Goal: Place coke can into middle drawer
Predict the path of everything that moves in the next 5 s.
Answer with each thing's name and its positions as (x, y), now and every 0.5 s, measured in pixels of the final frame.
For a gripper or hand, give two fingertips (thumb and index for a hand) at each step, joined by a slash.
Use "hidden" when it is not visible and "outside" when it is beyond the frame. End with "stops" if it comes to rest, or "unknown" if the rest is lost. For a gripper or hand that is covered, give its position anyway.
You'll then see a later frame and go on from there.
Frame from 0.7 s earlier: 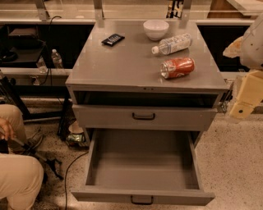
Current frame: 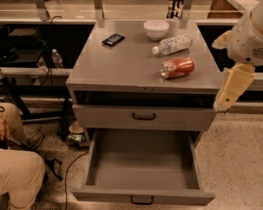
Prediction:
red coke can: (178, 68) (178, 68) (178, 68) (178, 68) (178, 68) (178, 68) (178, 69) (178, 69) (181, 71) (179, 79) (172, 95)
robot gripper: (219, 108)/(224, 76) (208, 98)/(212, 68) (197, 88)/(200, 60) (188, 81)/(190, 55) (184, 82)/(185, 58) (180, 81)/(179, 60) (176, 80)/(174, 61) (174, 80)/(171, 63) (178, 82)/(174, 64) (176, 90)/(171, 71) (168, 106)/(164, 86)
human hand on the left: (9, 137)/(3, 139) (9, 137)/(3, 139) (9, 137)/(3, 139) (9, 137)/(3, 139) (9, 137)/(2, 139) (9, 137)/(3, 139) (9, 137)/(3, 139) (10, 137)/(3, 139) (10, 138)/(3, 140) (7, 139)/(2, 142) (5, 140)/(1, 142)
human hand on the right: outside outside outside (4, 54)/(10, 62) (4, 57)/(9, 64) (3, 58)/(7, 66) (2, 60)/(5, 68) outside outside outside outside

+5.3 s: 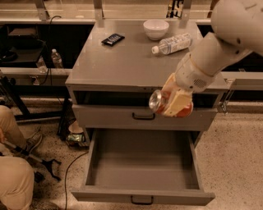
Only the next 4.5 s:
red coke can: (171, 104) (163, 134) (160, 148) (158, 155) (157, 160) (157, 162) (155, 164) (150, 168) (147, 170) (142, 170)
robot gripper: (166, 115)/(162, 94) (157, 145)/(156, 124) (153, 159)/(152, 138) (151, 165)/(151, 145) (150, 169)/(151, 151) (148, 168)/(151, 153) (147, 168)/(150, 154) (142, 171)/(146, 159) (139, 173)/(143, 161) (135, 176)/(142, 157)

